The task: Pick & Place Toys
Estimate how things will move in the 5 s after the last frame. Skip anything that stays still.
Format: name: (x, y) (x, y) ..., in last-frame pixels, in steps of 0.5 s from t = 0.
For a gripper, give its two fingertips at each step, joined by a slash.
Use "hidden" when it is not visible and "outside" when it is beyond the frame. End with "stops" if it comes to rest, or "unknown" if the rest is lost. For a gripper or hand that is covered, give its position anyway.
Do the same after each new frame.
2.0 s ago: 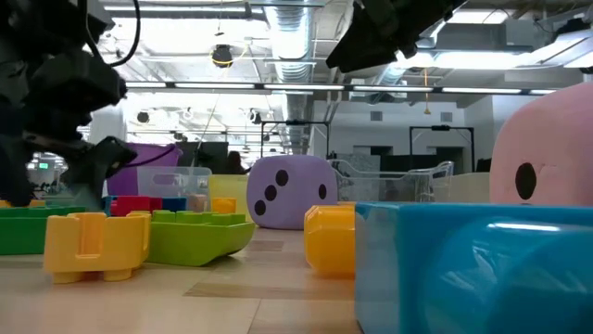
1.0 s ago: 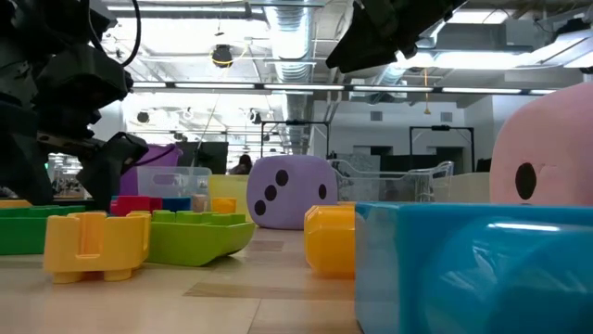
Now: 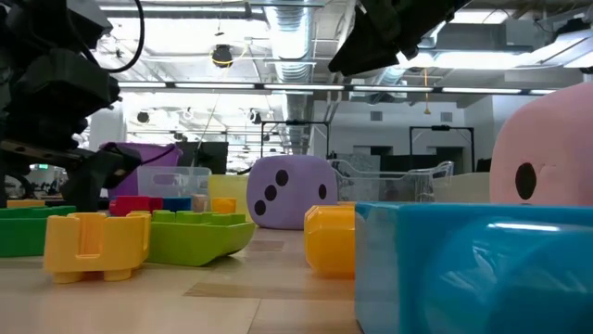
pale mint block: hidden hidden hidden (168, 120) (195, 112) (188, 153) hidden hidden hidden hidden hidden
blue block: (170, 210) (170, 210) (170, 210) (185, 211) stops
robot's left gripper: (76, 238)/outside (82, 238)/outside (93, 228)/(53, 232) (185, 117)/(176, 115) (187, 109)/(196, 111) (184, 126)/(199, 130) (176, 157)/(174, 158) (118, 182)/(103, 176) (40, 172)/(36, 169) outside/(20, 182) outside/(29, 207)

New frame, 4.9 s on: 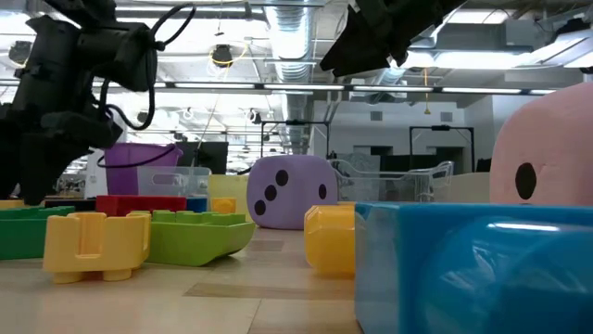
yellow-orange block: (19, 209) (19, 209) (16, 209) (16, 208) (161, 149) (192, 120) hidden hidden hidden hidden hidden
robot's left gripper: outside/(30, 203) (16, 206)/(42, 212) (19, 209)/(39, 213) (25, 216)/(40, 217) (189, 138)/(199, 129) (190, 129)/(202, 126) (204, 132)/(224, 126) (236, 125)/(228, 124) (237, 157)/(210, 164) (233, 187)/(200, 195) (235, 187)/(199, 195)
robot's right gripper: (322, 68)/(334, 74) (322, 68)/(334, 74) (323, 68)/(334, 75) (323, 68)/(334, 75) (322, 68)/(334, 74) (322, 67)/(333, 74) (323, 71)/(334, 76) (324, 73)/(335, 78) (326, 76)/(337, 81) (329, 80)/(340, 84) (329, 80)/(340, 85)

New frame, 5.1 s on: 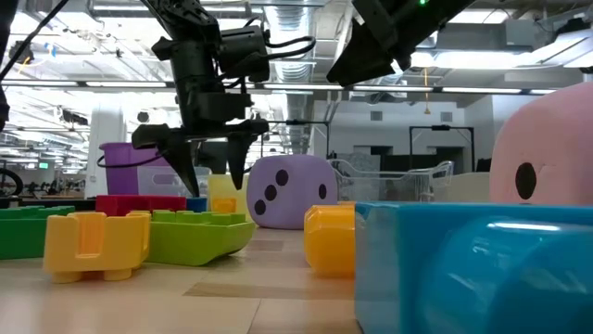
yellow single-stud block: (223, 207) (223, 207) (221, 207) (229, 204) (246, 127) (254, 113) (293, 111) (307, 102) (299, 87) (296, 76) (301, 55)
robot's left gripper: (236, 187)/(198, 195) (232, 208)/(194, 216) (221, 205)/(194, 210) (239, 201)/(228, 204) (247, 125)/(242, 129) (223, 105)/(225, 106) (298, 109)/(302, 108) (303, 108)/(304, 104) (301, 82)/(300, 73) (294, 81)/(292, 68) (300, 60)/(296, 44)
robot's right gripper: (329, 80)/(340, 85) (330, 80)/(341, 85) (331, 81)/(342, 85) (331, 81)/(342, 86) (331, 81)/(342, 86) (330, 80)/(341, 85) (327, 77)/(339, 83) (337, 86)/(345, 84) (324, 69)/(326, 67) (328, 71)/(322, 64) (323, 62)/(315, 53)

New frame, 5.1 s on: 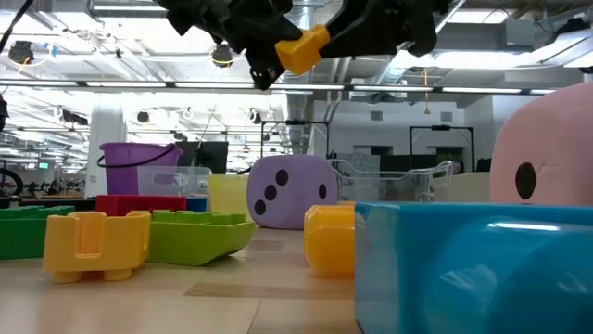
yellow single-stud block: (302, 50) (308, 52) (314, 48) (316, 39) (317, 40) (328, 58) (365, 91) (446, 108) (485, 137) hidden hidden
robot's left gripper: (302, 58)/(298, 42) (308, 65)/(305, 50) (317, 57)/(313, 40) (319, 48)/(314, 30) (321, 52)/(315, 27) (292, 65)/(287, 43) (252, 49)/(254, 41) (239, 84)/(241, 78) (244, 67)/(247, 62) (245, 60)/(248, 54) (257, 35)/(254, 20)
robot's right gripper: (320, 55)/(312, 46) (321, 44)/(308, 36) (324, 47)/(310, 38) (324, 49)/(312, 42) (324, 49)/(315, 44) (323, 51)/(316, 49) (368, 100)/(376, 96) (455, 103)/(468, 99) (478, 125)/(499, 118) (432, 108)/(450, 102) (450, 101)/(460, 104)

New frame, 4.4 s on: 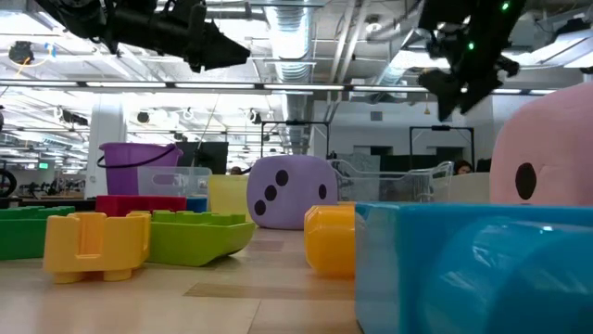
blue block: (185, 211) (185, 211) (185, 211) (185, 211) (185, 211) (188, 211) (190, 212) (193, 212) stops
robot's left gripper: (245, 59)/(248, 54) (253, 42)/(252, 29) (266, 58)/(267, 48) (219, 97)/(219, 94) (190, 135)/(168, 135) (190, 166)/(149, 177) (200, 187)/(163, 203) (215, 187)/(187, 198) (216, 190)/(198, 195) (212, 198)/(199, 199) (213, 196)/(201, 195)
robot's right gripper: (440, 118)/(459, 112) (447, 95)/(458, 96) (432, 102)/(445, 107) (422, 99)/(436, 103) (423, 102)/(436, 106) (420, 106)/(434, 109) (420, 109)/(434, 111) stops

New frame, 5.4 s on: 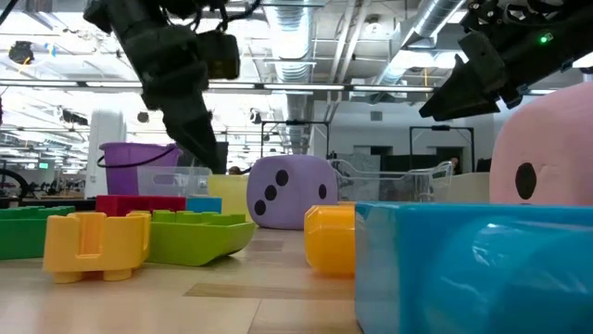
blue block: (197, 212) (197, 212) (197, 212) (197, 212) (197, 212) (197, 212) (197, 212) (196, 212) (196, 212) (202, 189) (234, 59)
robot's left gripper: (216, 165)/(215, 150) (215, 140)/(215, 116) (212, 144)/(210, 117) (217, 142)/(221, 117) (214, 171)/(218, 161) (208, 205)/(209, 207) (207, 209)/(209, 212) (203, 224)/(205, 234) (206, 214)/(208, 218) (212, 201)/(214, 202) (247, 80)/(249, 47)
robot's right gripper: (421, 113)/(434, 118) (423, 117)/(435, 121) (423, 117)/(435, 120) (423, 117)/(435, 120) (423, 116)/(435, 120) (423, 117)/(435, 121) (423, 117)/(435, 121) (423, 117)/(435, 121) (423, 117)/(435, 121) (422, 116)/(435, 121) (415, 106)/(425, 107)

